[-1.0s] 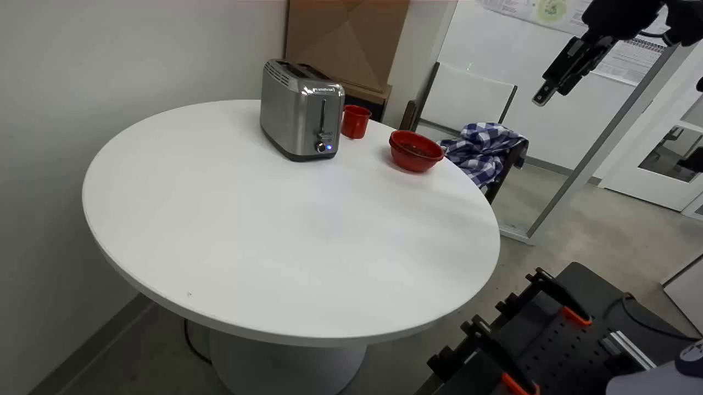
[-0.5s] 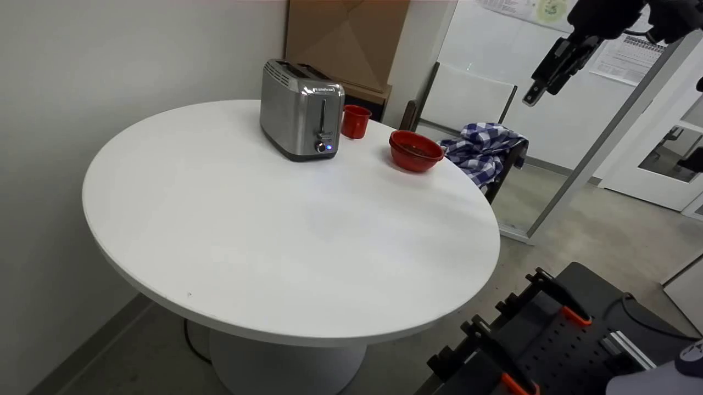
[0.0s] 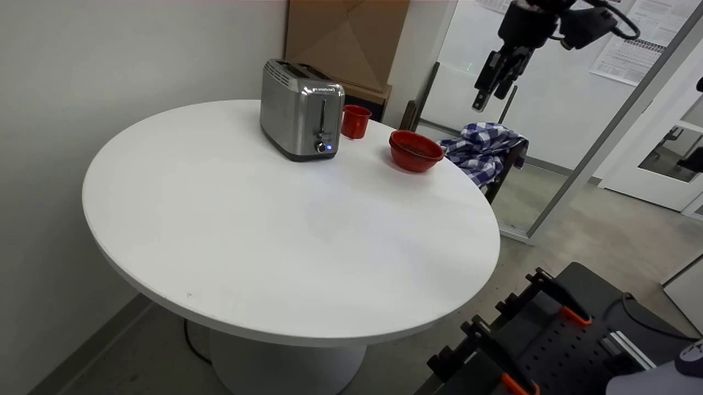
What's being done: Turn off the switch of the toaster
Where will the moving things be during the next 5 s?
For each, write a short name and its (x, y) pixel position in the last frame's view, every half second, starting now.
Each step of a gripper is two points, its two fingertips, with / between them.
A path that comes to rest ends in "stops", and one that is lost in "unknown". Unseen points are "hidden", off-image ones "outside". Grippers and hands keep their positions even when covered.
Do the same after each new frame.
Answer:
gripper: (496, 97)/(476, 109) (446, 112)/(426, 126) (411, 126)/(387, 137) (396, 130)/(371, 140) (383, 134)/(359, 146) (374, 133)/(351, 147) (367, 133)/(344, 148) (366, 138)/(342, 153) (363, 139)/(339, 154) stops

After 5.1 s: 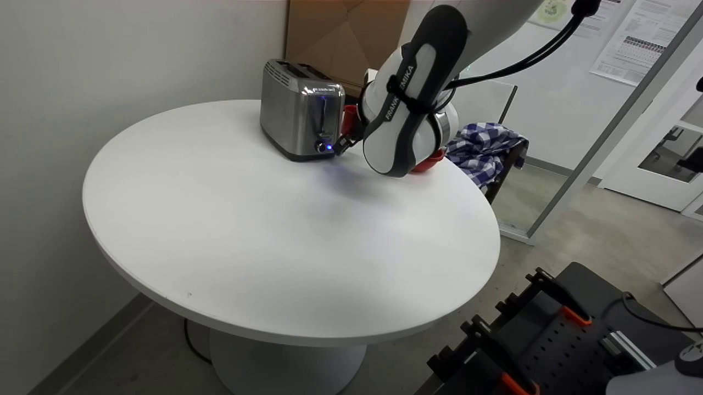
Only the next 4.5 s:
black toaster lever: (325, 135) (325, 135) (325, 135) (325, 132) (326, 122) (327, 112) stops
gripper: (359, 135)/(336, 152) (355, 130)/(332, 147) (353, 131)/(330, 148) (357, 132)/(333, 148) (356, 135)/(333, 151) (355, 132)/(332, 147) (355, 144)/(333, 159) (382, 138)/(359, 150) (424, 169)/(399, 177) (427, 177)/(402, 183)

